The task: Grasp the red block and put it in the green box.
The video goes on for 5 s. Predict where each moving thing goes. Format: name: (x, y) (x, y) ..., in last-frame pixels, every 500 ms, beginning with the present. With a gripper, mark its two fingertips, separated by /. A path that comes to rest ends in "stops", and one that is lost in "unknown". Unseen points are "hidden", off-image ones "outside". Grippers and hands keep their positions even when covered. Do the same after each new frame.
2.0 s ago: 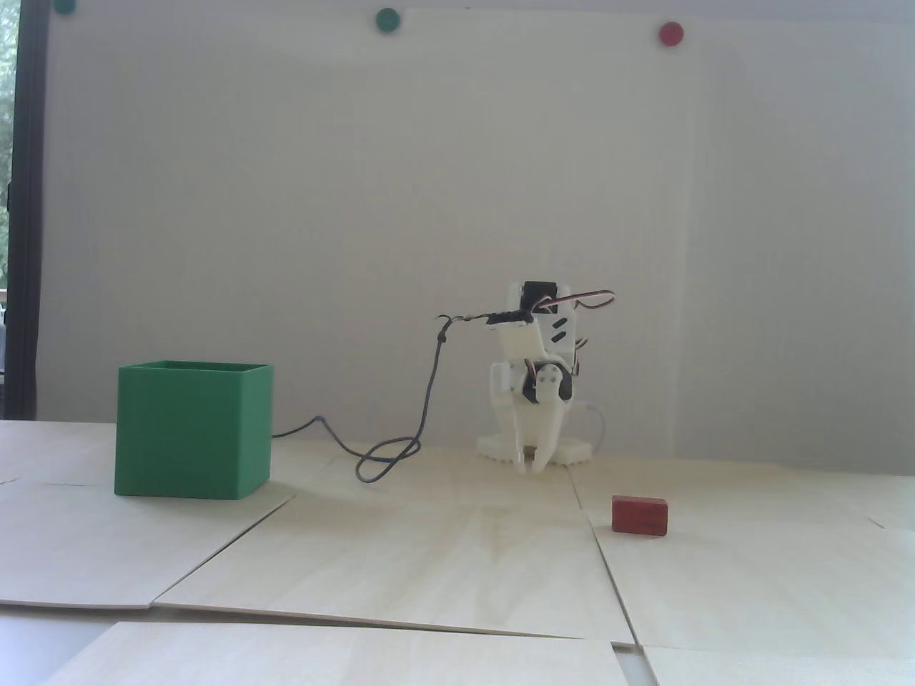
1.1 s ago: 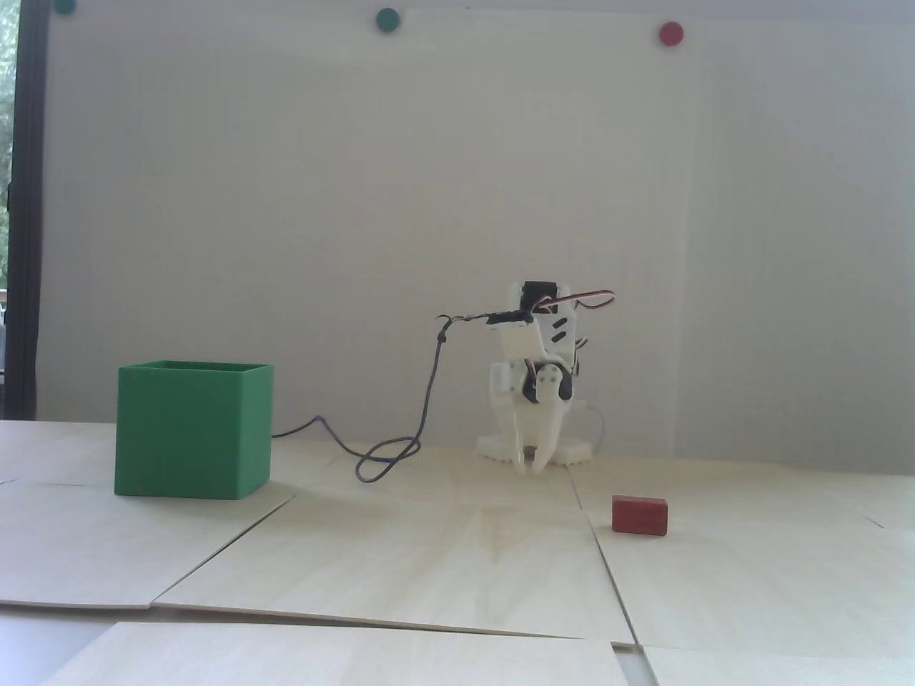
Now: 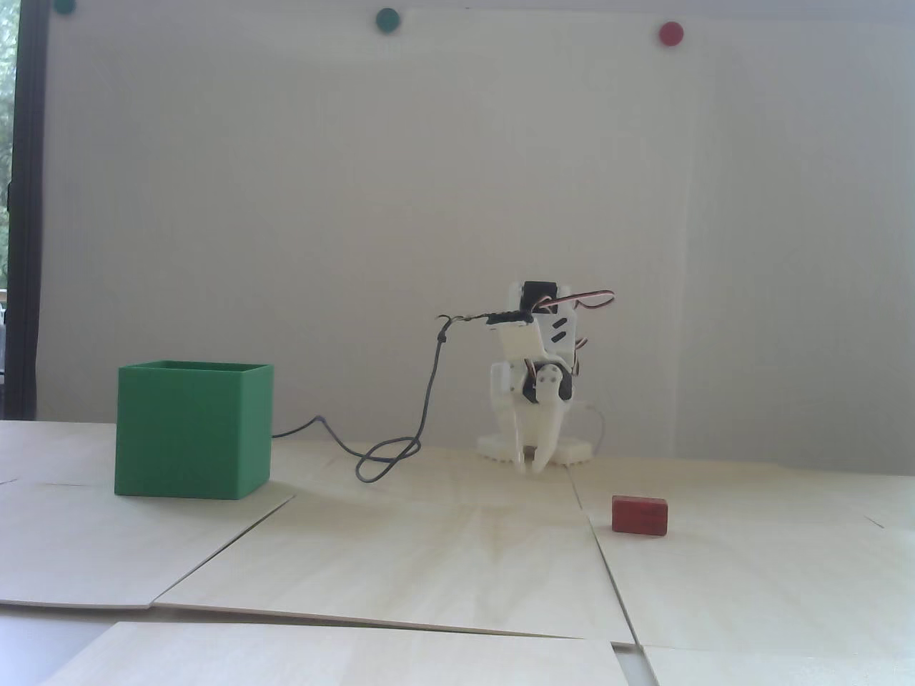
gripper: (524, 459)/(524, 459) (524, 459)/(524, 459) (524, 458)/(524, 458) (537, 412)/(552, 411) (551, 402)/(569, 402) (561, 434)/(581, 435) (564, 444)/(596, 444) (554, 452)/(587, 452) (549, 464)/(583, 464) (594, 471)/(628, 471) (628, 473)/(661, 472)

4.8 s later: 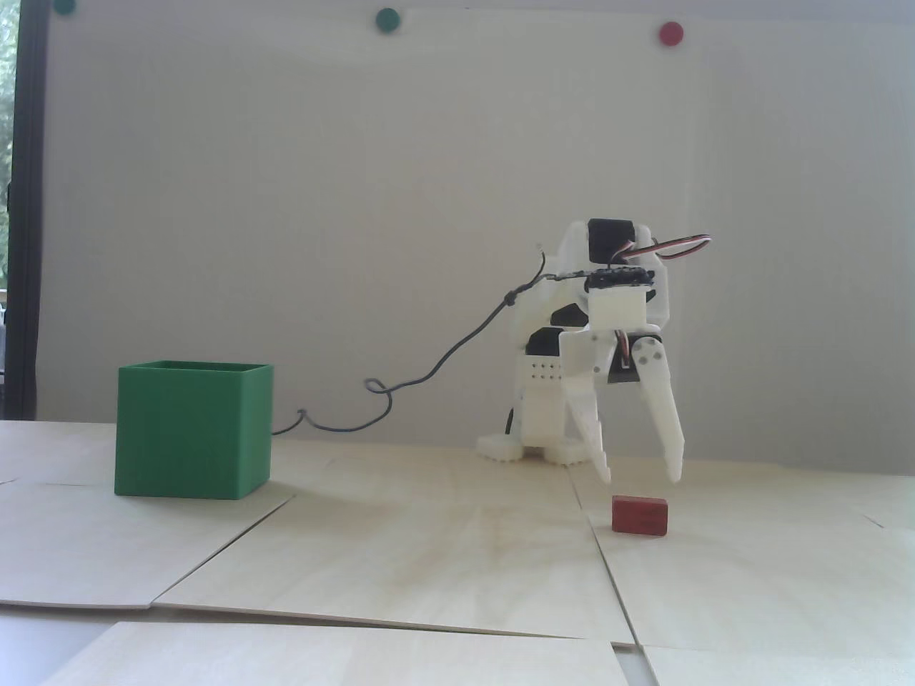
red block: (639, 516) (639, 516) (639, 516) (639, 516) (637, 516) (635, 516) (531, 405) (315, 286) (240, 284) (205, 305) (180, 307)
gripper: (624, 473)/(657, 472) (628, 473)/(662, 472) (624, 477)/(657, 476) (619, 485)/(651, 485) (617, 499)/(649, 500) (613, 526)/(640, 528) (542, 417)/(568, 415) (295, 283)/(305, 279) (254, 303)/(260, 300) (199, 311)/(205, 308) (193, 313)/(199, 310)

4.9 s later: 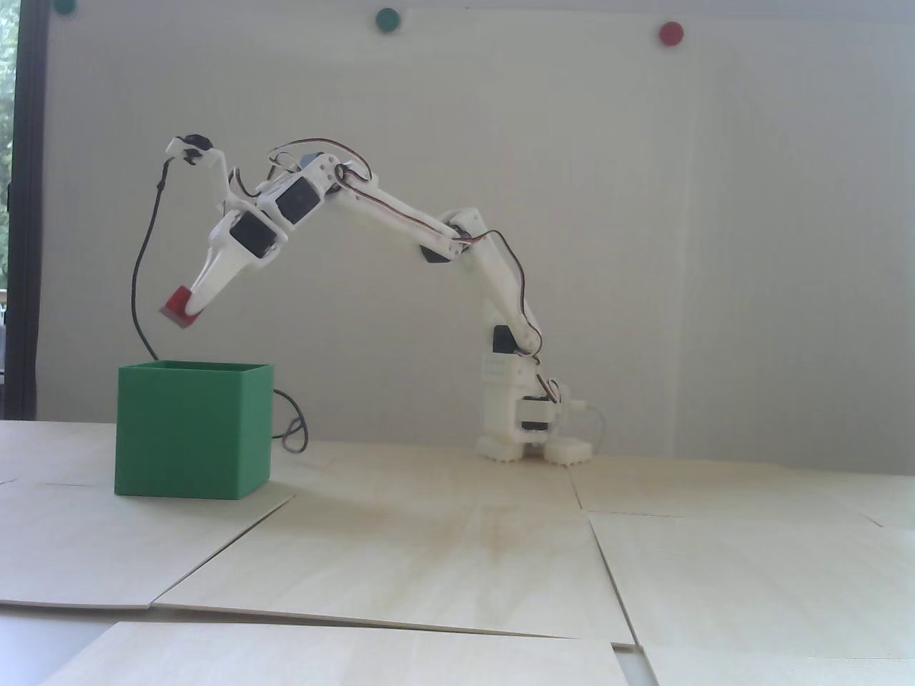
gripper: (184, 307)/(189, 303) (202, 316)/(209, 313) (202, 316)/(210, 312) (360, 242)/(367, 239) (484, 355)/(484, 355) (526, 449)/(526, 449) (526, 464)/(527, 464) stops

